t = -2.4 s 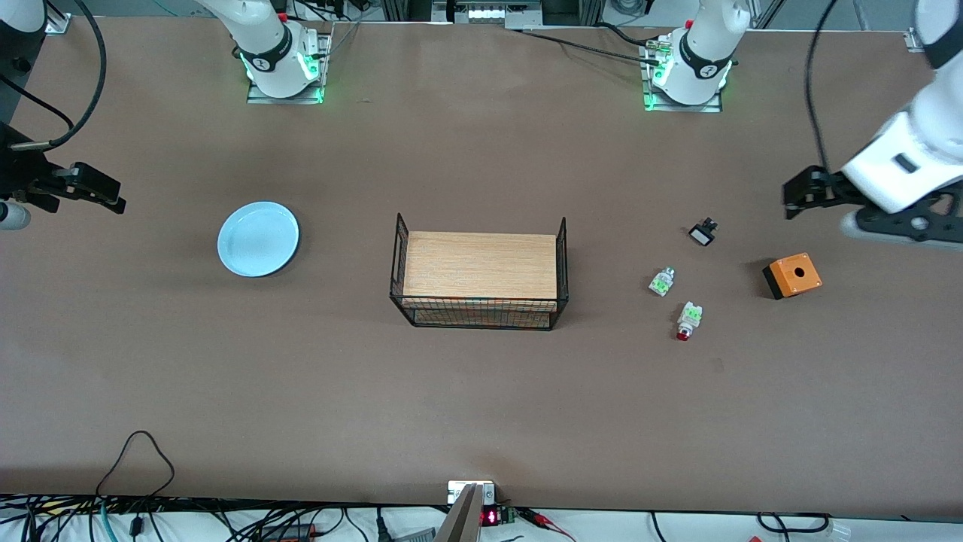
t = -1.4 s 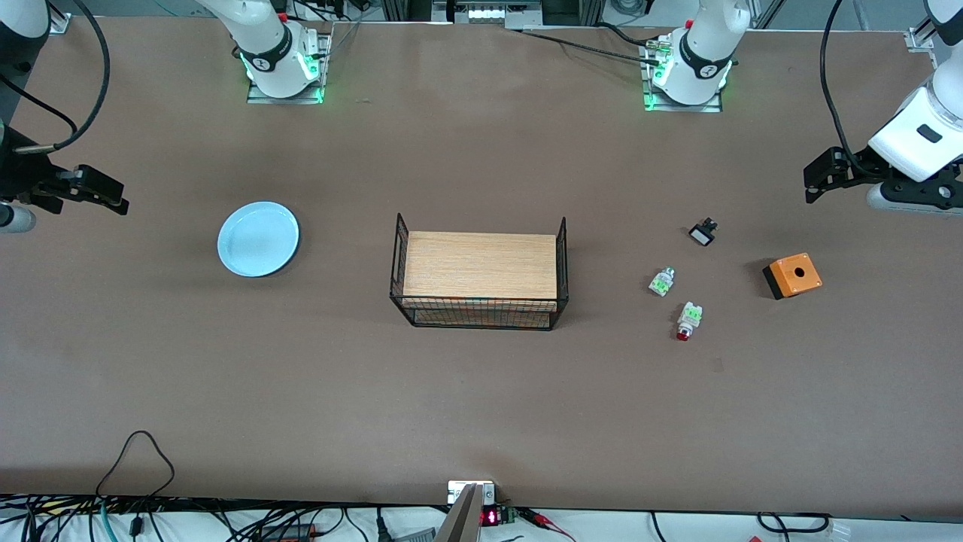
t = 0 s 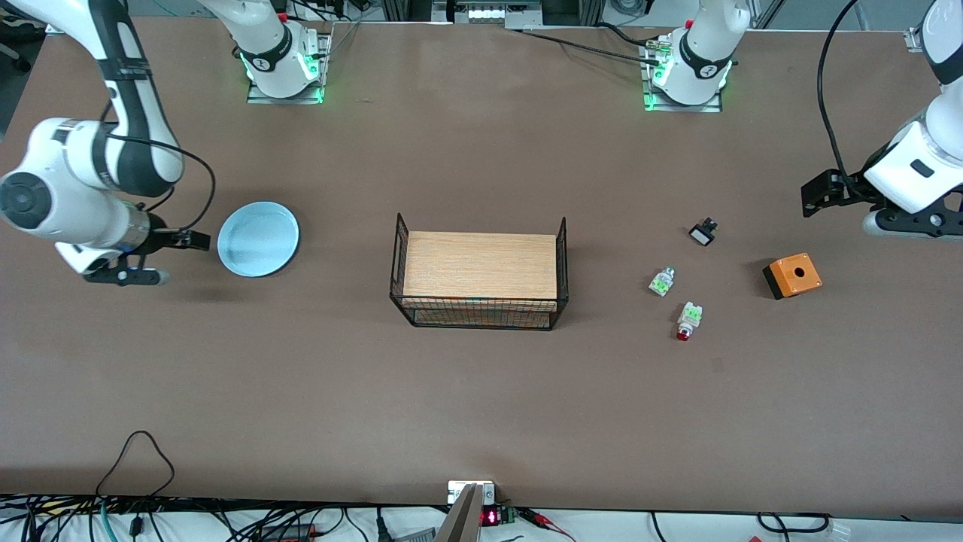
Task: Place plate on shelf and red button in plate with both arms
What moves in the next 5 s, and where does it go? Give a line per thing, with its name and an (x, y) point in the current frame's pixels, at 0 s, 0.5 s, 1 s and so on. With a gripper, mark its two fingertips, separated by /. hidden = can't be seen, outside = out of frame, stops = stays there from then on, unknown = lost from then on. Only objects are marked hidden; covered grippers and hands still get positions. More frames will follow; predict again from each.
light blue plate: (257, 239) (257, 239) (257, 239) (256, 239) (254, 237) (254, 231) (252, 224) (288, 223) (347, 216) (420, 218) (467, 222)
robot's right gripper: (161, 244)/(204, 246) (179, 236)/(219, 239) (191, 236)/(229, 238) (204, 238)/(231, 239) (216, 237)/(221, 238) (210, 221)/(212, 222) (202, 205)/(203, 206) (239, 199)/(240, 200) (309, 168)/(310, 170) (397, 173)/(397, 174) (444, 176)/(445, 177)

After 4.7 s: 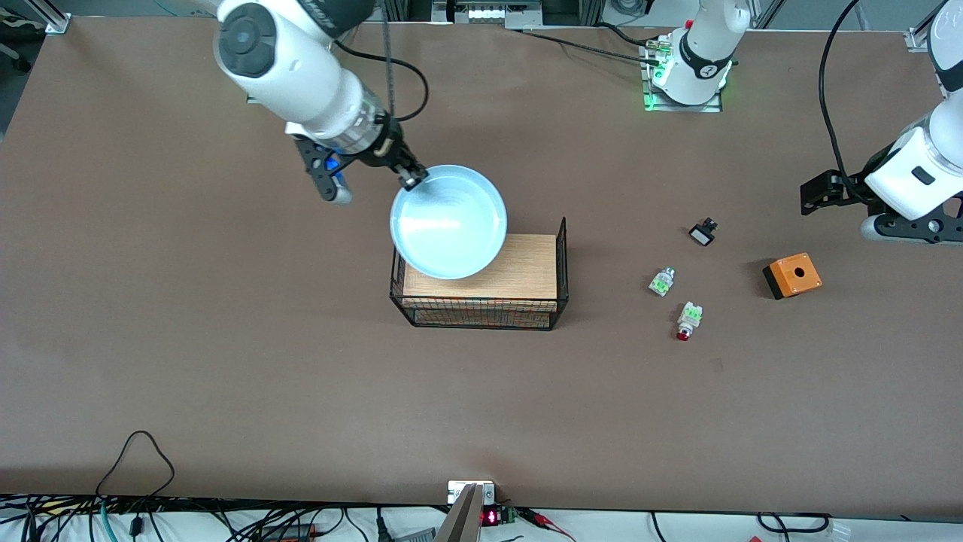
light blue plate: (448, 221) (470, 228) (476, 244) (480, 257) stops
red button with green-white body: (689, 321) (689, 321) (689, 321) (689, 321) (689, 321) (689, 321) (689, 321) (689, 321) (689, 321) (696, 320) (679, 294)
robot's left gripper: (804, 210)/(866, 214) (804, 209)/(865, 213) (804, 209)/(866, 214) (803, 214)/(864, 219) (756, 261)/(806, 269) (723, 274)/(769, 286) (692, 303)/(732, 321) (675, 309)/(712, 327) (674, 311)/(701, 324) (689, 321)/(706, 329) (683, 283)/(704, 293)
robot's right gripper: (422, 175)/(422, 176) (450, 181)/(451, 182) (454, 202)/(455, 203) (454, 216)/(454, 217) (442, 224)/(449, 238) (399, 210)/(425, 245) (257, 187)/(306, 208) (115, 221)/(172, 232) (39, 208)/(100, 214) (51, 188)/(111, 192) (50, 185)/(111, 189)

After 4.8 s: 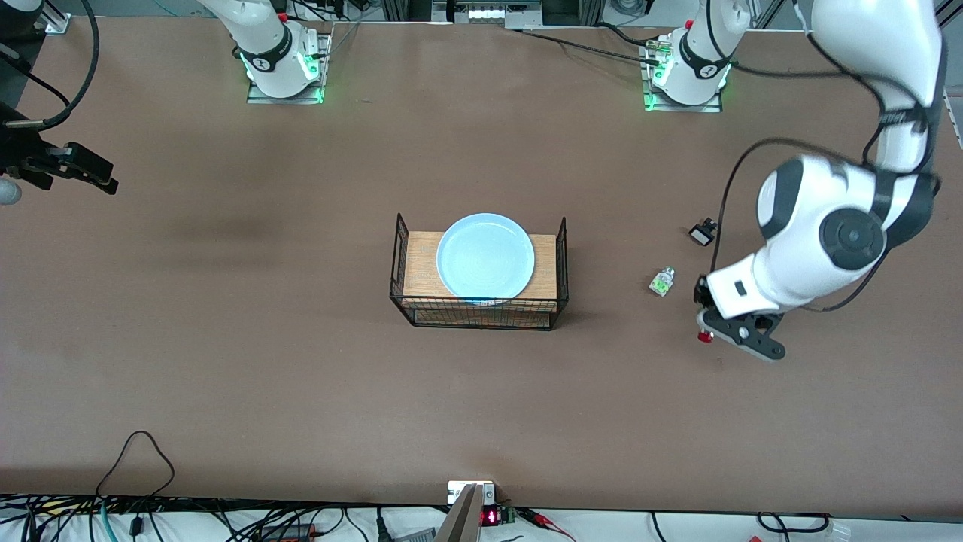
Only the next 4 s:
red button with green-white body: (710, 319) (618, 246) hidden hidden hidden (469, 260) stops
robot's left gripper: (701, 308)/(720, 318) (606, 231)/(628, 238) (482, 207)/(504, 211) (464, 252)/(483, 255) (455, 251)/(487, 256) (498, 221)/(548, 225) (595, 209)/(652, 208) (770, 215)/(836, 223) (825, 188)/(892, 195)

